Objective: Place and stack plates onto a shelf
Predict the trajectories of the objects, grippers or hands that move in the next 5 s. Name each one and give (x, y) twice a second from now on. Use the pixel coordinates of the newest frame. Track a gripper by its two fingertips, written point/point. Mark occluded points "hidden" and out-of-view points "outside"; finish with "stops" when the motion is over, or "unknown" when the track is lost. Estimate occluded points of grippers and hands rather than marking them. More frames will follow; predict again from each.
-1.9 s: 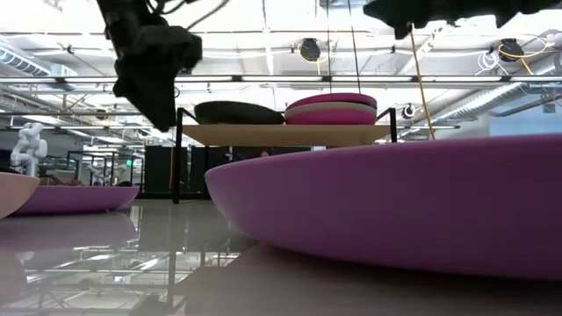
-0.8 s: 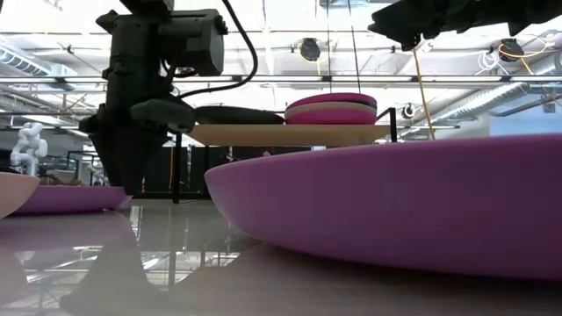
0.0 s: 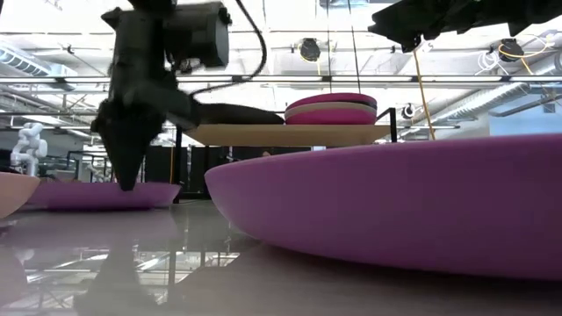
purple plate: (99, 195) (125, 98) (206, 50) (238, 95) (239, 99) (240, 104) (241, 107) (241, 108) stops
robot's left gripper: (124, 189)/(124, 189) (143, 72)/(143, 72) (205, 36)/(205, 36) (227, 88)/(227, 88) (230, 96)/(228, 97) (225, 73)/(223, 74) (225, 1)/outside (246, 45)/(250, 42) (243, 112)/(246, 113) (232, 123)/(235, 124) (237, 60)/(241, 58)
robot's right gripper: (375, 18)/(370, 27) (375, 20)/(370, 29) (375, 17)/(370, 27) (375, 18)/(370, 28) (375, 20)/(370, 29) (376, 25)/(371, 34) (378, 32)/(373, 41) (376, 22)/(370, 31) (378, 30)/(372, 39) stops

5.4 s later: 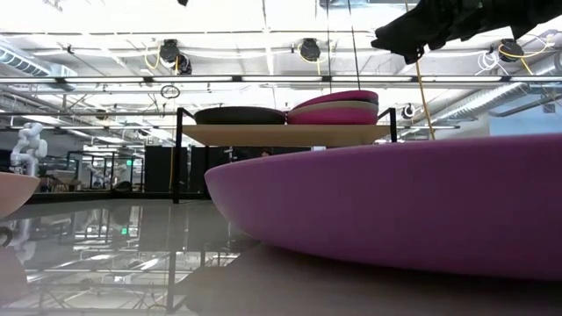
purple plate: (457, 205) (457, 205) (457, 205) (457, 205) (457, 205) (457, 205) (457, 205) (458, 204) (467, 199) (301, 82) (256, 39)
robot's left gripper: outside (222, 0)/outside (229, 25)/(231, 18) (232, 27)/(235, 21) (219, 3)/outside (217, 10)/(220, 5) (217, 10)/(220, 5) (217, 10)/(220, 5) (217, 10)/(220, 5) outside outside
robot's right gripper: (379, 33)/(373, 42) (379, 36)/(374, 45) (382, 63)/(372, 70) (396, 90)/(380, 97) (412, 114)/(391, 121) (426, 136)/(399, 147) (401, 170)/(376, 178) (404, 197)/(382, 202) (387, 197)/(386, 197) (296, 68)/(296, 68) (291, 36)/(291, 36)

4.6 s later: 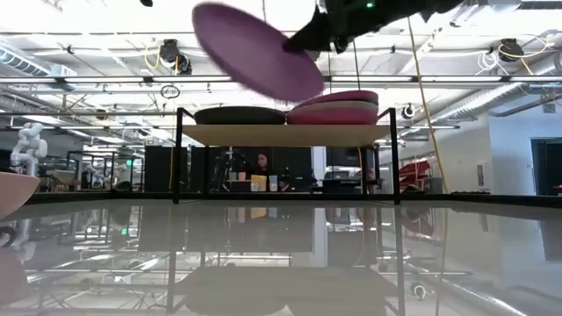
purple plate: (258, 53) (256, 36) (250, 72) (245, 102) (243, 105) (241, 108) stops
peach plate: (7, 195) (7, 195) (7, 195) (7, 195) (7, 195) (7, 195) (7, 195) (8, 193) (11, 187) (14, 182) (56, 147)
robot's left gripper: outside outside outside outside outside outside (204, 35)/(200, 26) (130, 109)/(113, 96) (47, 184)/(10, 176) (10, 222)/outside (39, 202)/(37, 201)
robot's right gripper: (291, 49)/(291, 49) (287, 42)/(287, 42) (274, 85)/(274, 85) (275, 85)/(277, 87) (286, 25)/(287, 33) (333, 1)/(330, 9) (368, 8)/(363, 17) (370, 15)/(365, 24) stops

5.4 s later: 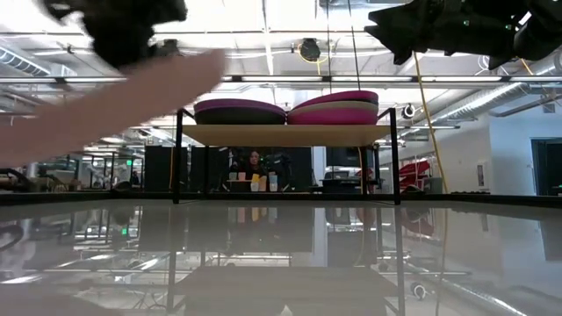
peach plate: (98, 112) (228, 73) (256, 77) (248, 91) (241, 104) stops
robot's left gripper: (155, 110)/(155, 109) (218, 57)/(218, 57) (230, 79)/(230, 79) (213, 99)/(214, 99) (217, 97)/(221, 94) (212, 24)/(215, 20) outside (169, 36)/(168, 31) (163, 80)/(162, 75) (163, 89)/(161, 85) (163, 89)/(161, 85)
robot's right gripper: (370, 17)/(365, 27) (370, 14)/(365, 24) (370, 18)/(365, 28) (369, 21)/(364, 31) (369, 21)/(364, 31) (390, 30)/(385, 39) (415, 32)/(412, 40) (422, 51)/(419, 57) (418, 85)/(416, 90) (418, 101)/(417, 105) (420, 110)/(418, 114)

